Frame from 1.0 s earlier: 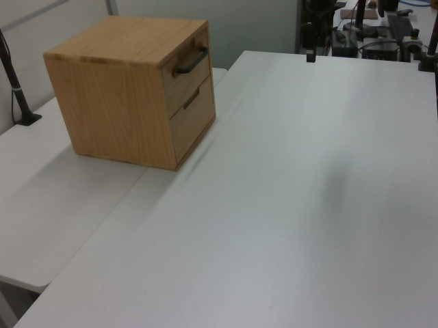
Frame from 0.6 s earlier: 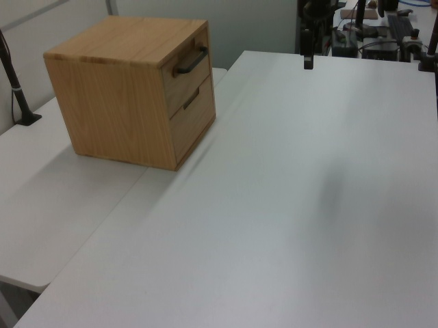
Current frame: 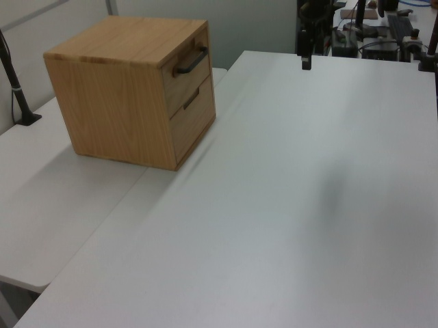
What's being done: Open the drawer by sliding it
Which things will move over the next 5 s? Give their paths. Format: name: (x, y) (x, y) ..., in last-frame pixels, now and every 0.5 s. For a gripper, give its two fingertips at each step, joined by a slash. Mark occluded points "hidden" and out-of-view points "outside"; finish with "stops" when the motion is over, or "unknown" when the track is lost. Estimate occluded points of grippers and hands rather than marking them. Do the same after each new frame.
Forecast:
wooden drawer with black handle: (151, 68) (151, 68) (151, 68) (151, 68) (151, 68) (151, 68) (151, 68) (151, 68) (157, 69) (180, 72) (204, 75)
gripper: (318, 54)/(307, 69) (303, 66)/(278, 75) (267, 72)/(237, 65) (234, 72)/(210, 54) (218, 65)/(201, 43) (205, 62)/(197, 49) (202, 65)/(195, 55) (199, 62)/(196, 58) (205, 63)/(202, 59) (233, 65)/(230, 61) (262, 67)/(258, 63)

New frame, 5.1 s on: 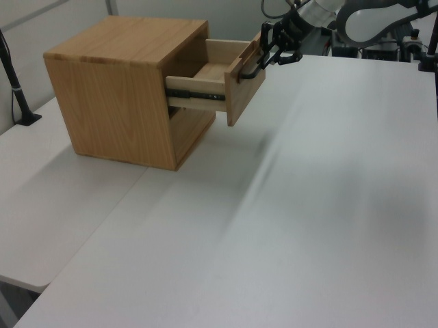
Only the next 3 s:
gripper: (263, 67)/(259, 63) (289, 31)/(268, 9) (328, 16)/(294, 7) (345, 30)/(327, 43) (340, 43)/(338, 59) (328, 57)/(327, 73) (322, 53)/(314, 66)

